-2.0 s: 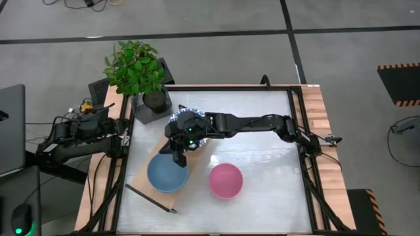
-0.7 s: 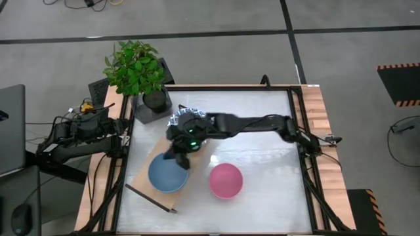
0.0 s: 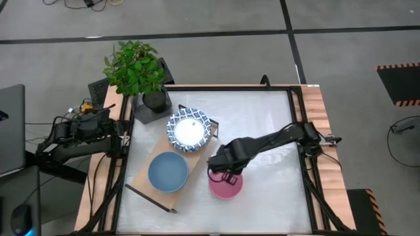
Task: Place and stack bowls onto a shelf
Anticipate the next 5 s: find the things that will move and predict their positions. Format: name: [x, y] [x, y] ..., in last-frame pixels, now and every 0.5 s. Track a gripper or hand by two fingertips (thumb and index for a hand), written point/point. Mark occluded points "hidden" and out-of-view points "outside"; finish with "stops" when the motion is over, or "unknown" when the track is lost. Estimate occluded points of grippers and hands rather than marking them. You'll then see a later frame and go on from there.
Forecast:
pink bowl: [226, 181] [226, 181] [226, 181] [222, 183] [222, 183] [222, 183] [222, 183] [224, 182] [221, 165] [196, 155] [175, 164]
robot's right gripper: [237, 165]/[239, 161] [243, 173]/[249, 165] [234, 175]/[240, 168] [235, 173]/[237, 171] [234, 174]/[236, 171] [233, 173]/[236, 169] [234, 172]/[236, 171] [235, 169]/[235, 169] [236, 155]/[236, 155] [211, 139]/[211, 139] [184, 148]/[184, 148]

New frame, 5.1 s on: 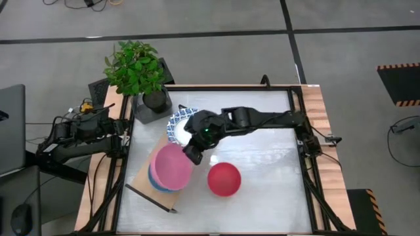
red bowl: [224, 179] [224, 179] [224, 179] [224, 179] [224, 179] [224, 179] [224, 179] [224, 179] [222, 184] [222, 169] [190, 145]
robot's right gripper: [183, 151]/[183, 151] [186, 153]/[186, 153] [185, 153]/[186, 150] [177, 148]/[178, 145] [178, 151]/[178, 151] [186, 155]/[186, 154] [228, 166]/[231, 161] [236, 170]/[242, 162] [233, 171]/[233, 170] [233, 157]/[234, 157] [196, 133]/[196, 132]

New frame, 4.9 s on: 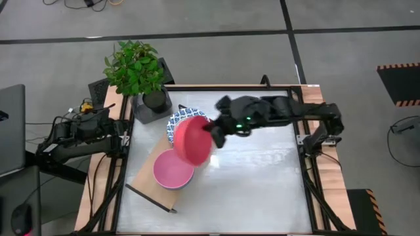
red bowl: [193, 141] [180, 163] [180, 167] [178, 166] stops
robot's right gripper: [204, 129]/[204, 129] [187, 149]/[188, 149] [187, 154]/[187, 153] [186, 153]/[187, 151] [184, 150]/[187, 143] [173, 138]/[174, 133] [164, 149]/[164, 145] [166, 148]/[167, 145] [166, 147]/[167, 143] [156, 164]/[155, 160] [153, 174]/[152, 170]

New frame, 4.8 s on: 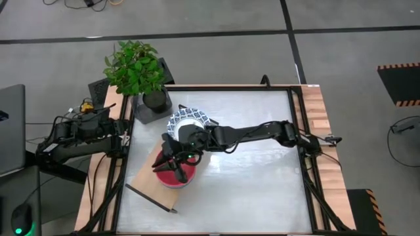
robot's left gripper: [129, 120]/[133, 121] [129, 121]/[133, 121] [129, 121]/[133, 121] [130, 124]/[134, 124] [134, 118]/[134, 125] [129, 112]/[132, 118] [131, 114]/[132, 121] [153, 125]/[152, 132] [163, 137]/[161, 145] [163, 141]/[160, 150] [162, 146]/[159, 155]
robot's right gripper: [153, 172]/[152, 167] [154, 175]/[152, 171] [154, 162]/[153, 157] [195, 130]/[194, 125] [234, 110]/[233, 106] [259, 115]/[258, 111] [286, 123]/[284, 120] [278, 128]/[277, 125] [274, 135]/[273, 132] [266, 142]/[265, 139] [264, 143]/[263, 139]

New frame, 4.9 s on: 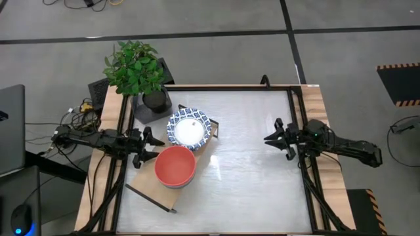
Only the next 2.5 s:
human hand: outside outside outside [1, 232]/[14, 214] [1, 226]/[12, 206] [4, 228]/[14, 209]

